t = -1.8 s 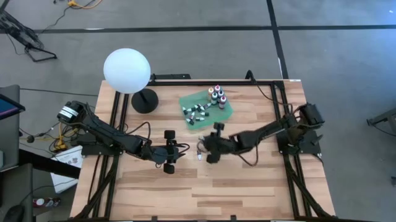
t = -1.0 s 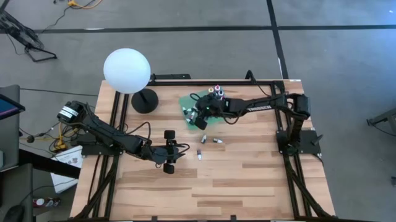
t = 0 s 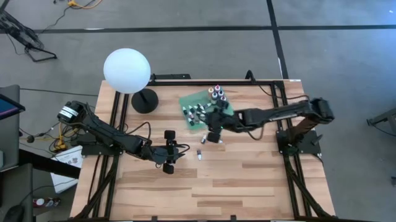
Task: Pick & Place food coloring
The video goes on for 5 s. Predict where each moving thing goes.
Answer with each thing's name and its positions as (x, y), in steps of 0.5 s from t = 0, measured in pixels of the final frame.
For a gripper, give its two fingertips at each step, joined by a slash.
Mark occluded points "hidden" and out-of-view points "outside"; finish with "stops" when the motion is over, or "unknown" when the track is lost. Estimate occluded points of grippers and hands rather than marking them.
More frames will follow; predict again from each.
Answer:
robot's left gripper: (185, 148)/(185, 154) (188, 147)/(188, 153) (190, 150)/(190, 157) (200, 154)/(198, 160) (204, 154)/(201, 159) (203, 153)/(200, 158) (202, 151)/(199, 155) (202, 151)/(199, 156) (202, 150)/(200, 155) (202, 152)/(201, 157) (204, 150)/(205, 158)
robot's right gripper: (204, 120)/(206, 113) (223, 131)/(224, 125) (227, 142)/(228, 135) (225, 152)/(225, 146) stops

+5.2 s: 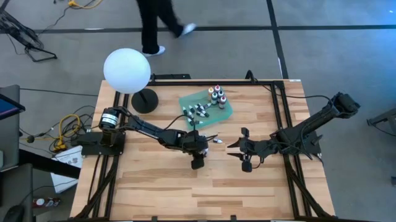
small food coloring bottle: (204, 152) (204, 152) (205, 153) (207, 153) (207, 153) (207, 153) (207, 153) (207, 154) (205, 154) (203, 143) (201, 120)
robot's left gripper: (204, 149)/(206, 157) (204, 147)/(206, 155) (204, 148)/(206, 156) (205, 150)/(206, 157) (206, 150)/(205, 158) (202, 151)/(200, 158) (202, 152)/(201, 157) (202, 153)/(201, 157) (202, 154)/(201, 157) (201, 145)/(201, 149) (199, 117)/(199, 121)

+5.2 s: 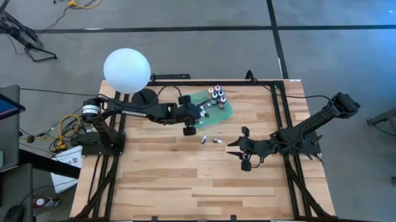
small food coloring bottle: (217, 141) (217, 141) (217, 141) (217, 141) (217, 141) (217, 141) (217, 141) (217, 141) (217, 142) (210, 147) (199, 130)
robot's left gripper: (196, 112)/(197, 116) (194, 109)/(195, 114) (193, 114)/(194, 121) (185, 141)/(185, 149) (180, 142)/(180, 149) stops
robot's right gripper: (227, 152)/(227, 146) (227, 152)/(227, 146) (226, 152)/(226, 146) (216, 143)/(217, 138) (213, 142)/(214, 137) (215, 142)/(216, 137) (216, 143)/(217, 139) (216, 143)/(217, 141) (216, 144)/(217, 141) (210, 153)/(210, 150) (196, 133)/(196, 130)

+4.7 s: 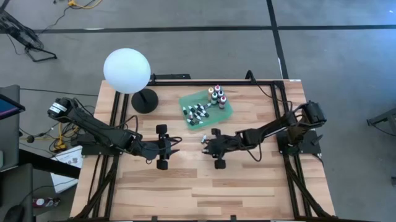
small food coloring bottle: (206, 150) (195, 117) (189, 112) stops
robot's left gripper: (179, 142)/(179, 149) (179, 143)/(179, 151) (179, 143)/(179, 151) (179, 143)/(179, 151) (179, 145)/(179, 153) (183, 150)/(182, 158) (186, 148)/(187, 155) (199, 156)/(200, 163) (202, 149)/(205, 155) (200, 143)/(204, 148) (201, 140)/(205, 145)
robot's right gripper: (205, 152)/(204, 149) (194, 120)/(195, 117) (188, 110)/(190, 107) (189, 110)/(190, 107) (189, 112)/(192, 106) (205, 124)/(207, 117) (220, 145)/(221, 138) (231, 156)/(231, 150) stops

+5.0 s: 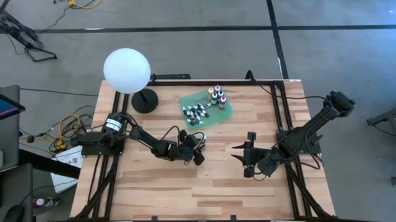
small food coloring bottle: (204, 139) (204, 139) (204, 139) (205, 139) (204, 139) (206, 140) (208, 142) (207, 144) (207, 147) (205, 152) hidden
robot's left gripper: (201, 140)/(205, 145) (202, 139)/(205, 144) (202, 139)/(205, 144) (202, 141)/(204, 144) (201, 139)/(205, 145) (204, 137)/(209, 144) (207, 140)/(211, 145) (207, 142)/(209, 146) (205, 151)/(206, 153) (201, 157)/(202, 160) (197, 156)/(198, 160)

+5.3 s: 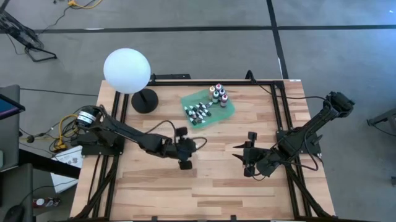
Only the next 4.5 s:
robot's left gripper: (196, 146)/(196, 149) (196, 115)/(197, 118) (195, 105)/(196, 108) (196, 105)/(198, 111) (194, 111)/(194, 117) (170, 121)/(170, 128) (158, 120)/(158, 127) (158, 123)/(158, 130) (157, 115)/(158, 121) (157, 116)/(158, 122)
robot's right gripper: (233, 154)/(233, 148) (231, 151)/(232, 145) (231, 150)/(232, 144) (231, 149)/(232, 143) (229, 147)/(231, 141) (233, 132)/(235, 126) (240, 127)/(242, 120) (245, 128)/(245, 122) stops

